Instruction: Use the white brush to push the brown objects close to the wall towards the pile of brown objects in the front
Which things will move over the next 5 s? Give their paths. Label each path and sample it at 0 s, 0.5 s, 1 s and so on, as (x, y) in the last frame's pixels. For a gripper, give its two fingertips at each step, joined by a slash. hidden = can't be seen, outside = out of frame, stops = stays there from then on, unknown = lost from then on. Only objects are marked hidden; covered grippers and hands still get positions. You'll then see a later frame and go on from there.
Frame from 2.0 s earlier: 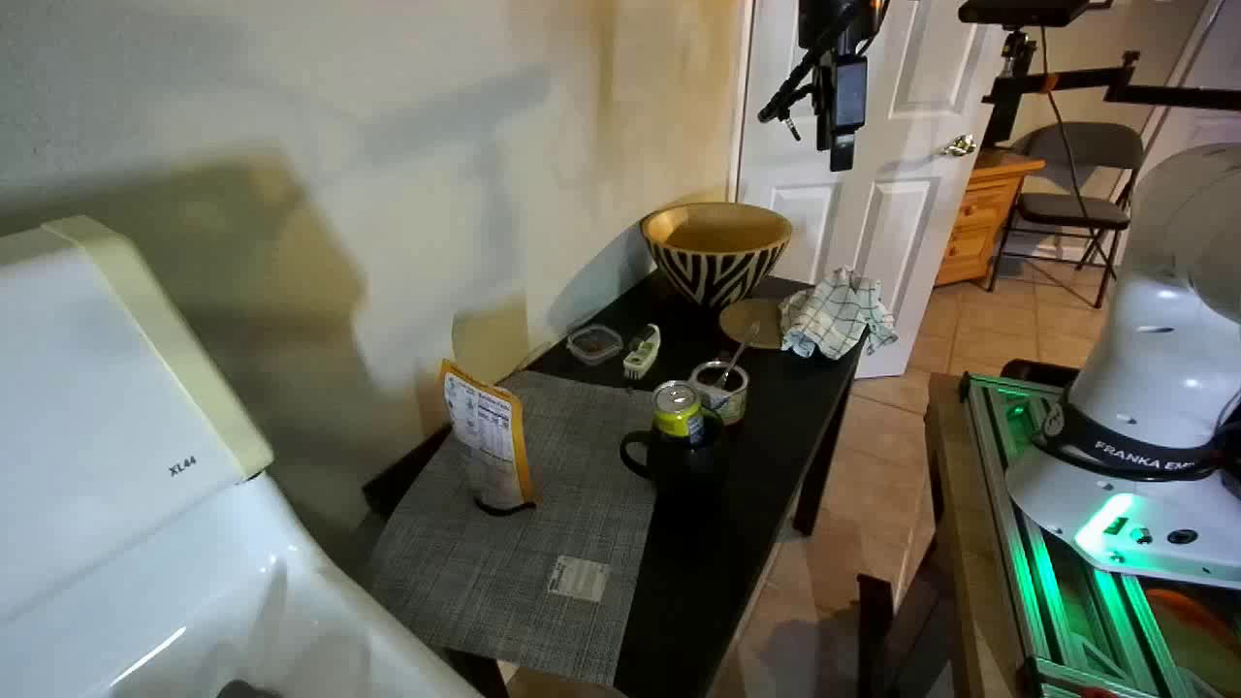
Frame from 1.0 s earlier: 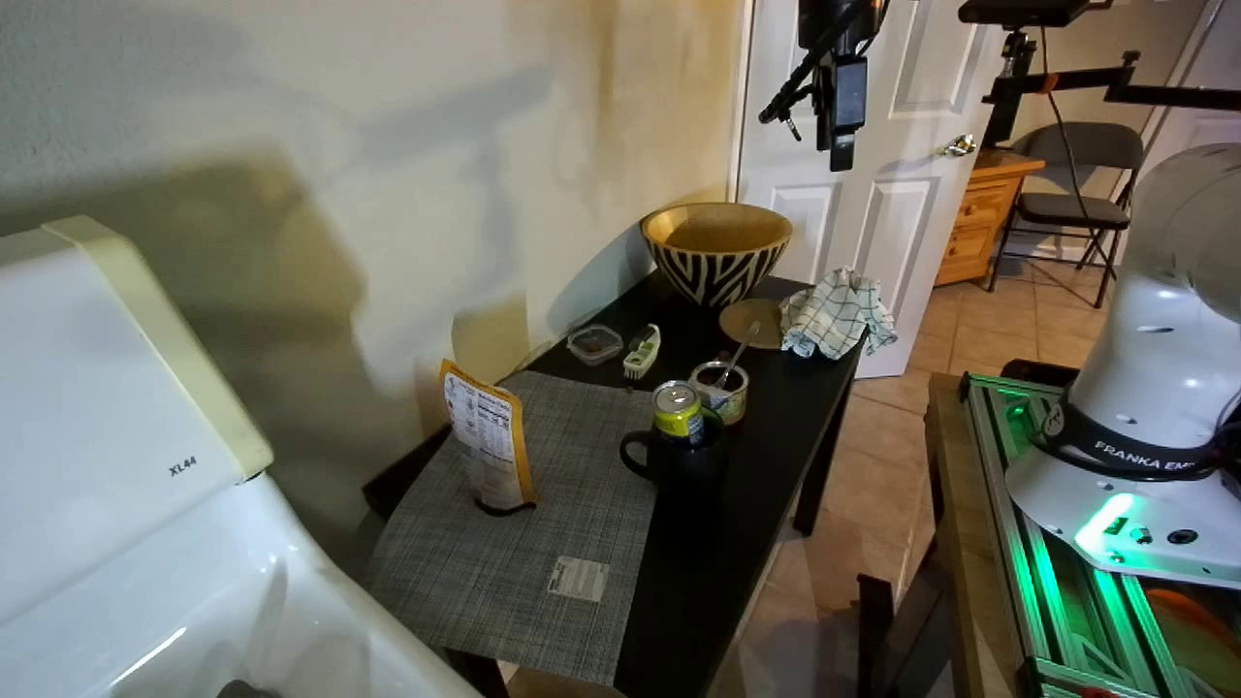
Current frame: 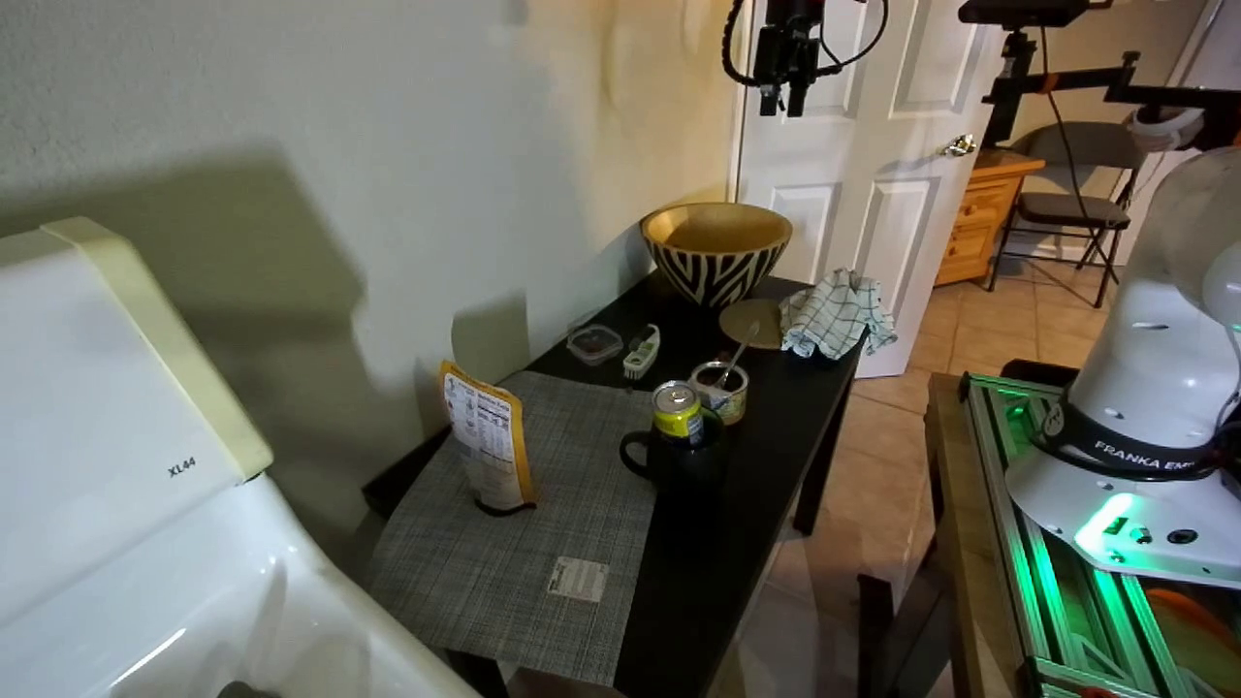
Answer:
gripper: (794, 117)/(770, 117) (744, 145)/(712, 143) (741, 146)/(707, 144) (698, 212)/(650, 208) (703, 282)/(652, 276) (686, 279)/(635, 269) (679, 310)/(631, 302) (669, 327)/(629, 322) (663, 338)/(630, 334) (662, 335)/(642, 334) (662, 333)/(650, 333)

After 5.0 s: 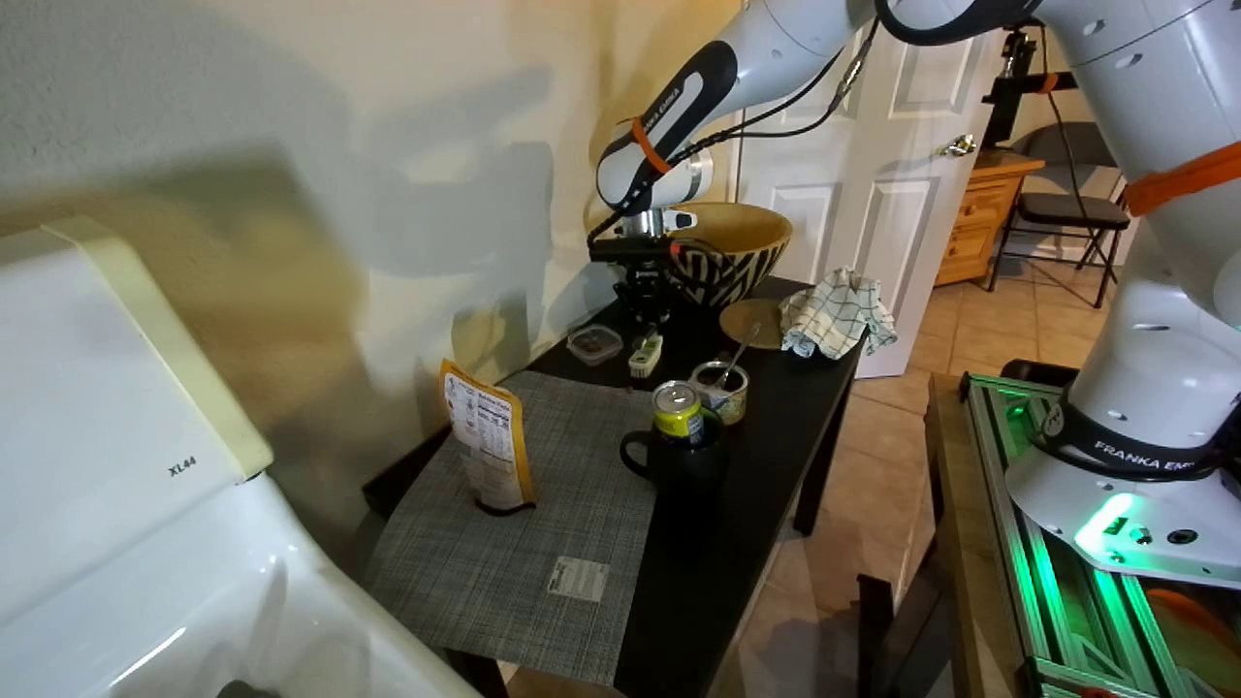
white brush: (646, 351) (611, 307) (605, 299) (613, 287) (618, 284) (611, 291) (598, 300) (583, 311) (571, 319) (575, 315) (587, 309)
small clear plastic container: (595, 345) (577, 340) (576, 339) (576, 339) (576, 339) (574, 341) (570, 345) (563, 351) (552, 359) stops
gripper: (662, 333)/(650, 333) (629, 293)/(619, 289) (622, 287)/(612, 282) (631, 278)/(622, 272) (639, 269)/(630, 263) (622, 275)/(612, 270) (616, 283)/(606, 279) (595, 299)/(585, 294) (589, 305)/(578, 300) (588, 304)/(579, 298) (607, 300)/(599, 293)

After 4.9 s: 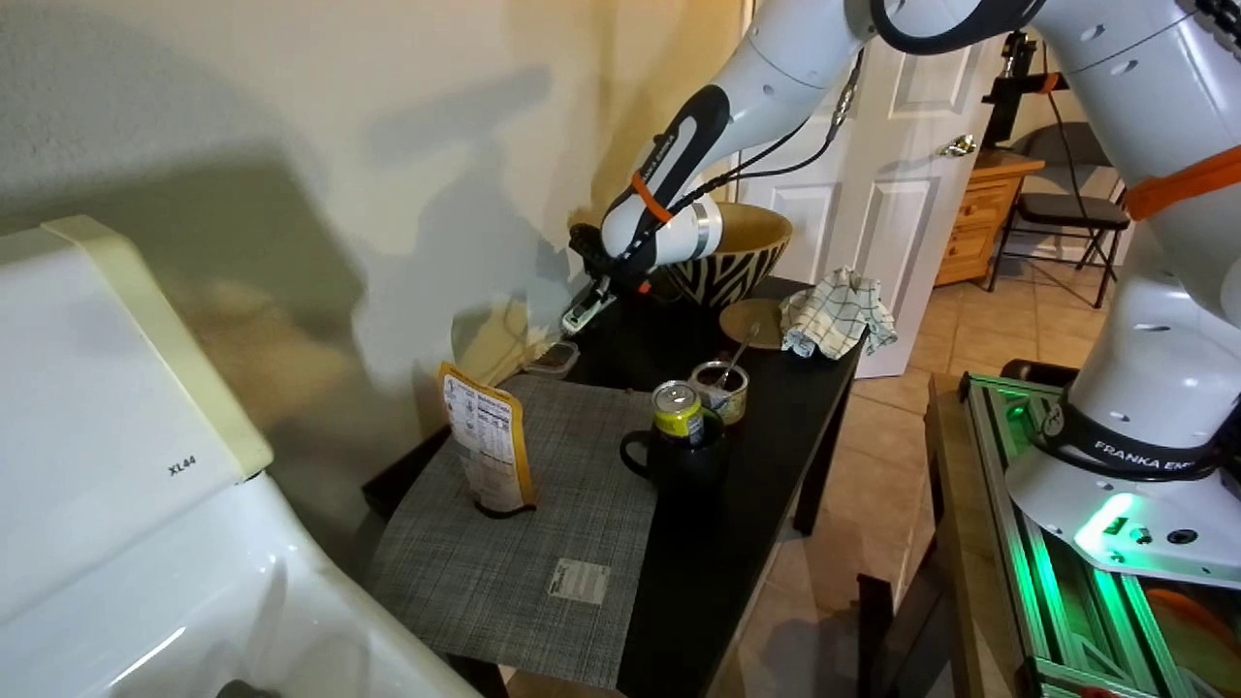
white brush: (586, 308) (589, 310) (584, 308) (585, 313) (589, 321) (598, 308) (603, 301) (593, 306) (573, 320) (576, 330) (596, 333)
gripper: (603, 300)/(594, 294) (607, 305)/(599, 299) (600, 303)/(592, 296) (600, 306)/(591, 299) (605, 314)/(595, 308) (626, 313)/(616, 309) (622, 282)/(612, 277) (610, 293)/(601, 288) (586, 310)/(576, 305) (588, 318)/(578, 313) (614, 322)/(604, 318)

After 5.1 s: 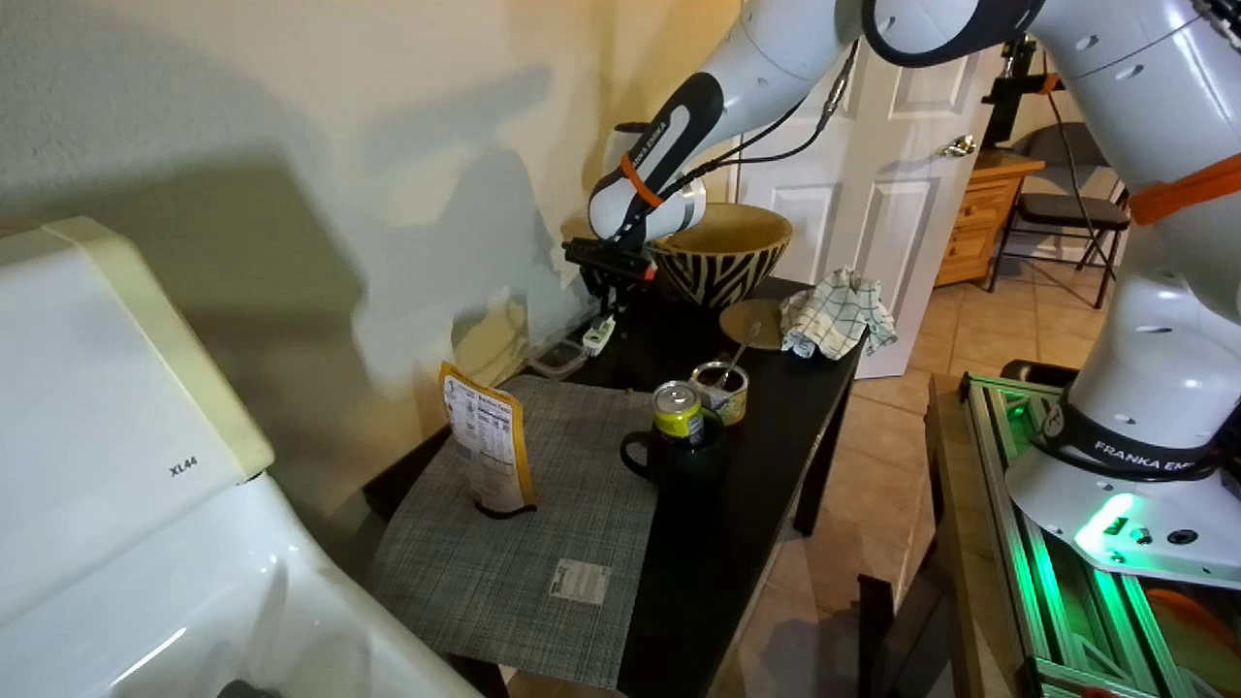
white brush: (599, 332) (610, 281) (603, 289) (576, 318) (572, 330) (597, 338) (590, 316) (587, 311) (589, 323) (602, 333) (624, 338)
gripper: (616, 318)/(605, 314) (626, 269)/(617, 263) (620, 278)/(611, 273) (590, 307)/(580, 302) (588, 317)/(578, 312) (609, 323)/(598, 321) (607, 303)/(596, 300) (600, 292)/(590, 288) (605, 308)/(595, 304) (618, 319)/(607, 317) (638, 321)/(628, 320)

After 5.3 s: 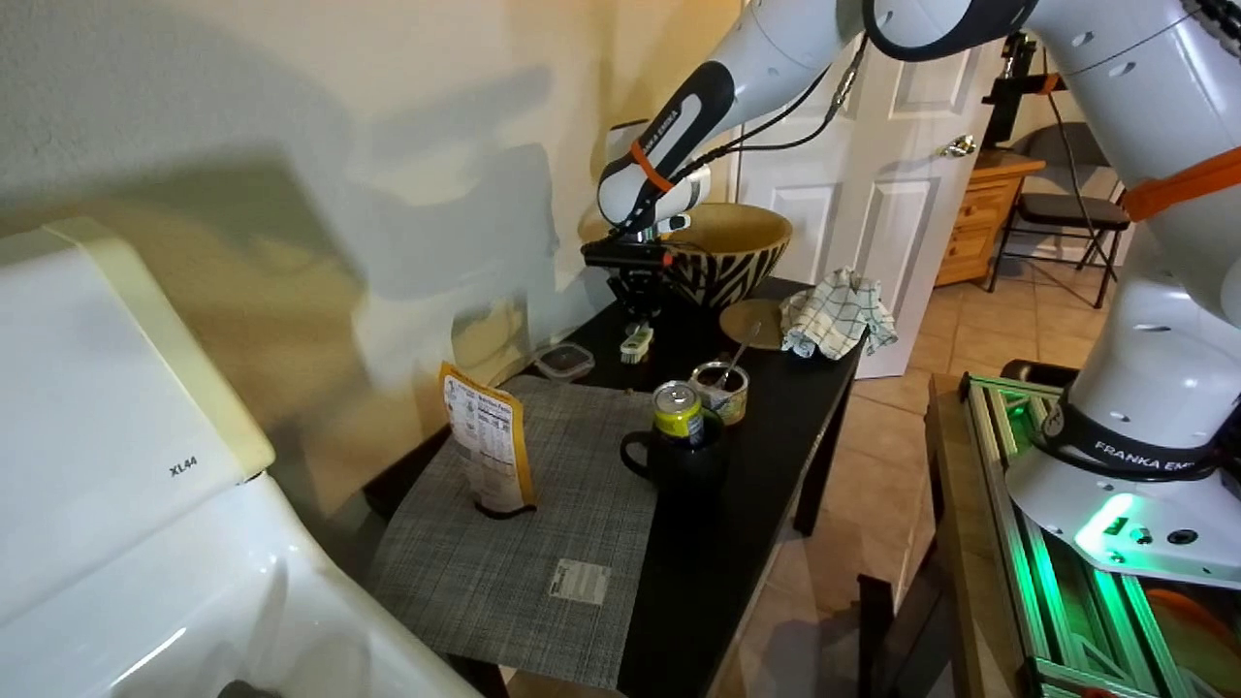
white brush: (638, 341) (669, 345) (671, 345) (678, 349) (686, 352) (695, 354) (703, 351) (703, 343) (695, 331) (686, 336) (686, 342)
gripper: (652, 325)/(642, 324) (685, 330)/(674, 330) (685, 328)/(674, 327) (684, 334)/(674, 333) (700, 336)/(690, 335) (713, 337)/(702, 336) (720, 336)/(710, 334) (727, 333)/(716, 330) (716, 313)/(705, 309) (706, 320)/(696, 316) (703, 331)/(694, 327)

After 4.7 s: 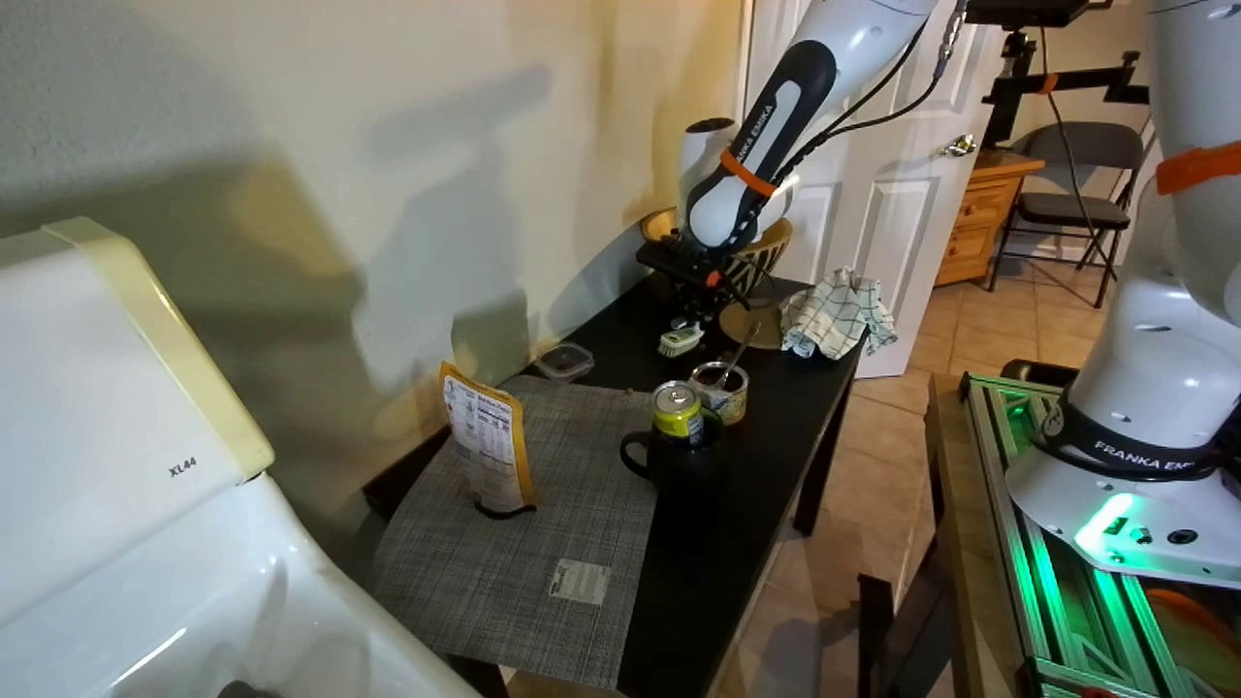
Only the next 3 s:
white brush: (683, 337) (687, 344) (698, 347) (694, 330) (676, 309) (646, 332) (647, 349)
gripper: (704, 327)/(694, 323) (706, 333)/(697, 329) (720, 337)/(710, 333) (716, 323)/(706, 319) (697, 288)/(686, 286) (662, 310)/(651, 308) (666, 340)/(647, 335)

